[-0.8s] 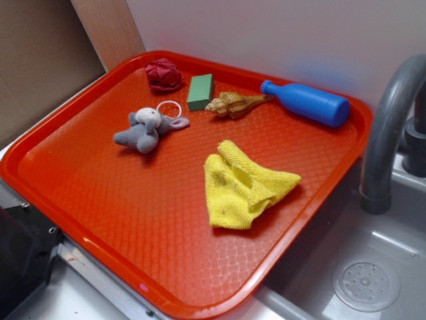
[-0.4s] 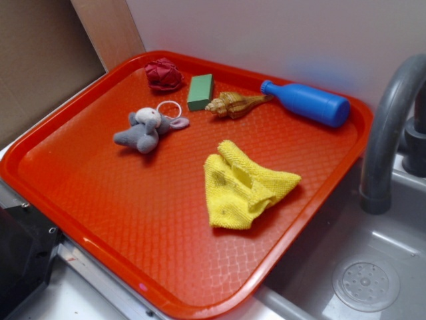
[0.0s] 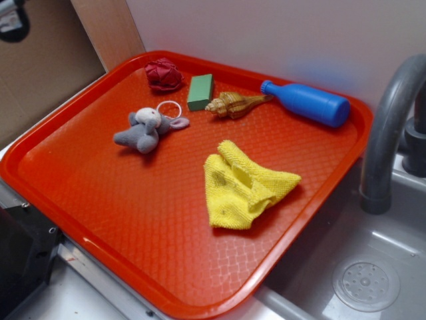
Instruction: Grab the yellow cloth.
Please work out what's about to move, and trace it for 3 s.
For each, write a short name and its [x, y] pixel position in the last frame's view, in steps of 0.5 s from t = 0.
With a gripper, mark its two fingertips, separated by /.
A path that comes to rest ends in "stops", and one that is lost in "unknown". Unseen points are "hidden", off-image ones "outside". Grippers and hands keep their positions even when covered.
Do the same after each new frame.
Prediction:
yellow cloth: [244, 187] [244, 187] [244, 187] [245, 189] [231, 159] [205, 119] [170, 90]
robot's right gripper: [17, 7]/[26, 31] [113, 17]/[93, 56] [225, 95]/[191, 135] [248, 164]/[214, 194] [236, 185]/[221, 202] [182, 123]/[181, 134] [108, 69]/[117, 76]

